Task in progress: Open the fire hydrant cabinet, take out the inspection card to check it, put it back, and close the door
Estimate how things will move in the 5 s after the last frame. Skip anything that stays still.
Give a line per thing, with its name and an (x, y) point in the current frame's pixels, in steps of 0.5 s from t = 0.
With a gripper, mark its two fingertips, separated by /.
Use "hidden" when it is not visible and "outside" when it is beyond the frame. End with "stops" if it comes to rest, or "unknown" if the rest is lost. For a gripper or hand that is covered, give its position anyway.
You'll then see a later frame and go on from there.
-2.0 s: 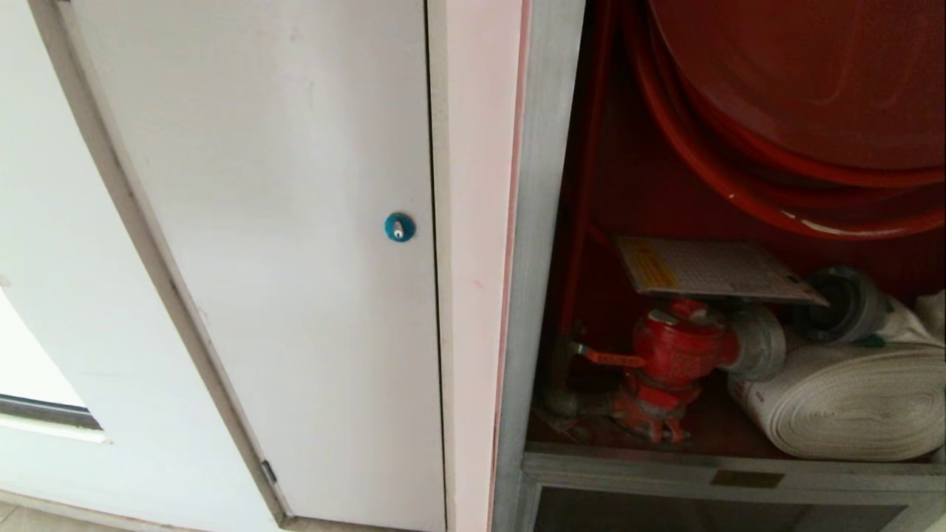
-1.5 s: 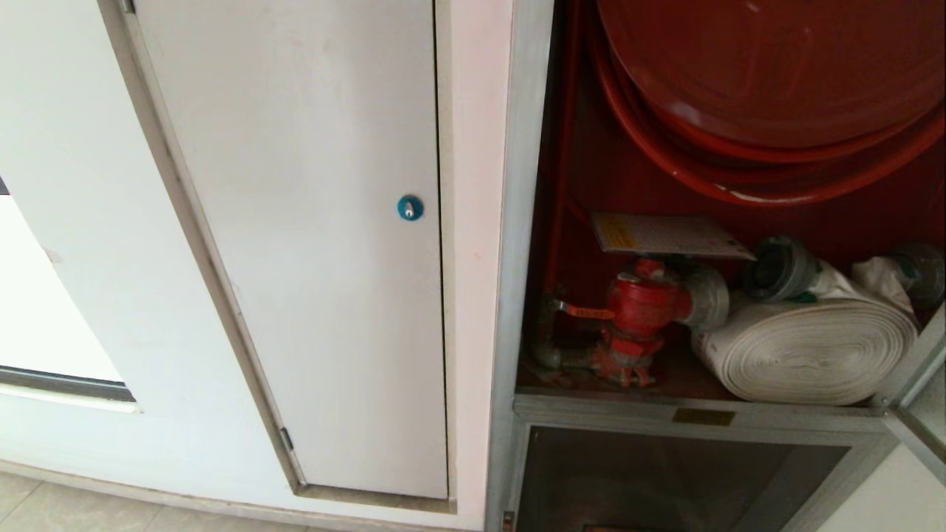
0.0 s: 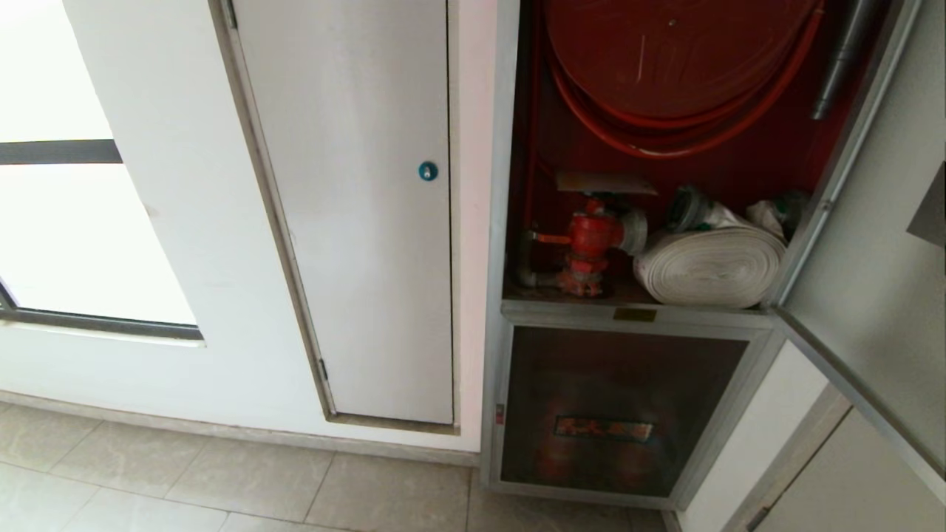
metal-framed frosted glass cabinet door: (879, 229) (868, 219) (868, 219) (868, 219) (852, 216) (832, 212) (840, 211) stops

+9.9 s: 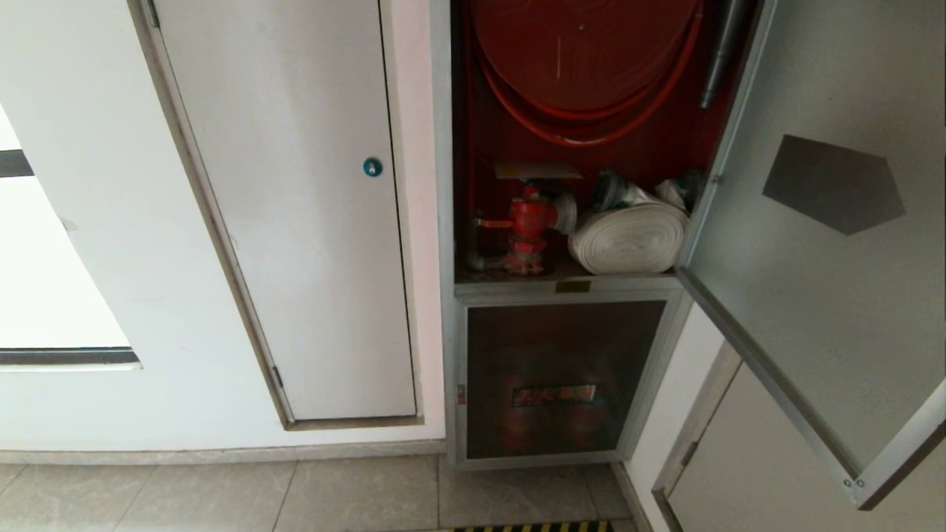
metal-framed frosted glass cabinet door: (831, 213) (822, 209) (787, 191) (718, 176) (653, 159) (619, 153) (616, 152) (621, 154) (629, 158) (642, 168) (655, 178)
black robot gripper: outside outside (838, 216)/(834, 223) (742, 182)/(738, 188) (623, 155)/(622, 161) (566, 166)/(566, 173) (571, 184)/(571, 191) (588, 190)/(588, 197) (598, 193)/(598, 201) (592, 192)/(592, 199) (585, 191)/(585, 197)

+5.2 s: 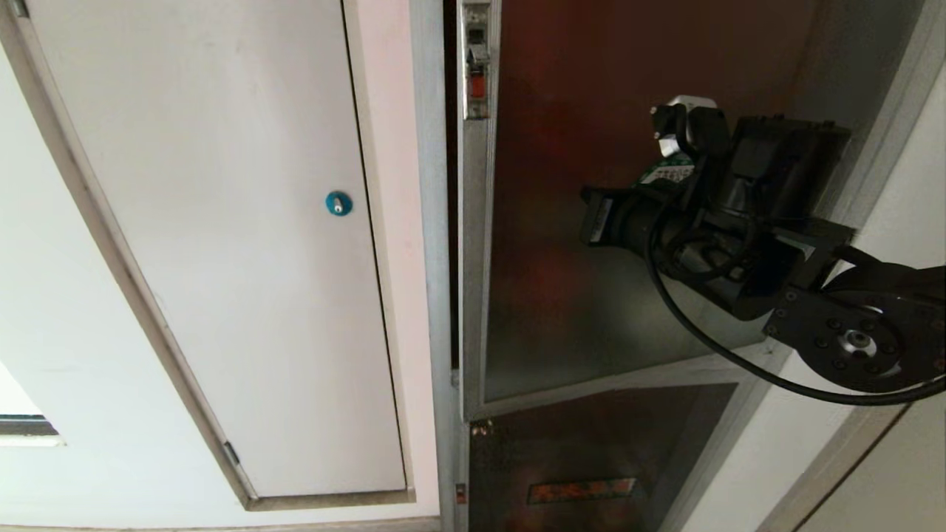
metal-framed frosted glass cabinet door: (661, 182) (680, 189) (678, 189) (675, 189) (678, 188) (681, 188) stops
black robot gripper: (582, 191)/(582, 197) (574, 197)/(574, 203) (567, 198)/(567, 204) (557, 207)/(557, 213) (572, 207)/(572, 213) (594, 174)/(594, 181) (569, 112)/(569, 121) (496, 65)/(496, 71) (464, 51)/(464, 57) (473, 34)/(473, 41) (487, 33)/(487, 39)

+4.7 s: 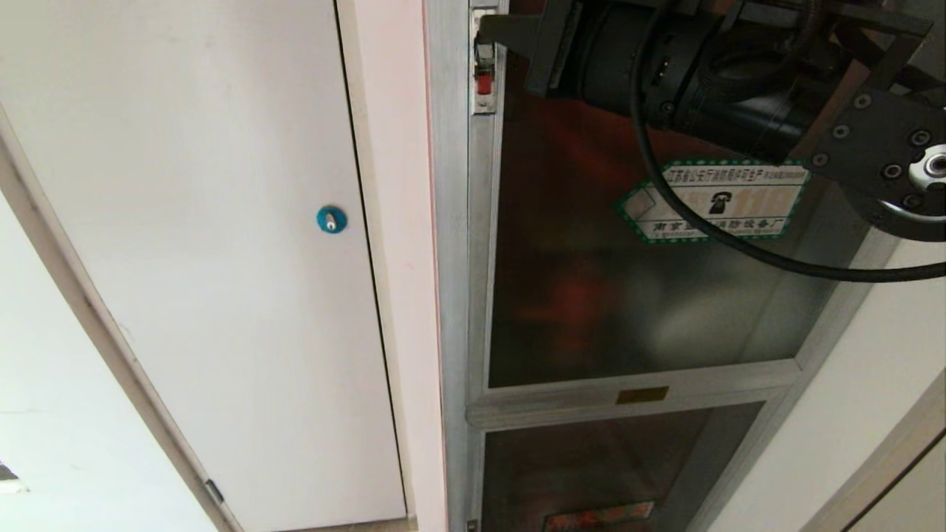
metal-framed frosted glass cabinet door: (686, 186) (687, 186) (687, 186) (687, 186) (691, 192) (701, 208) stops
black robot gripper: (479, 27)/(479, 34) (491, 35)/(491, 42) (499, 50)/(499, 55) (505, 52)/(505, 58) (510, 45)/(510, 51) (512, 33)/(512, 39) (521, 22)/(521, 29) (501, 31)/(501, 38) (482, 53)/(482, 59) (477, 77)/(477, 82) (479, 77)/(479, 83)

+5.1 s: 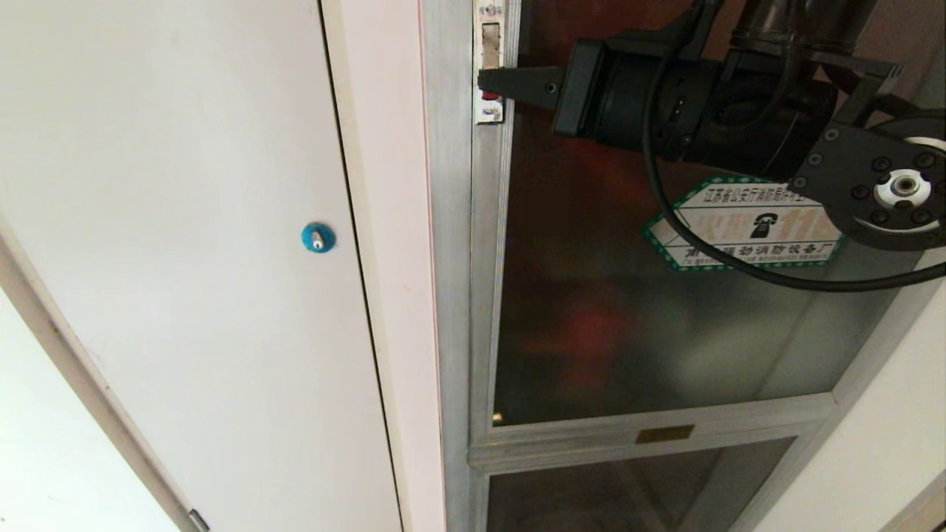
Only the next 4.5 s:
black robot gripper: (479, 77)/(479, 83) (475, 81)/(475, 87) (477, 82)/(477, 88) (496, 68)/(496, 74) (528, 63)/(528, 69) (530, 44)/(530, 51) (512, 27)/(512, 34) (496, 46)/(496, 53) (485, 61)/(485, 66) (486, 58)/(486, 64)

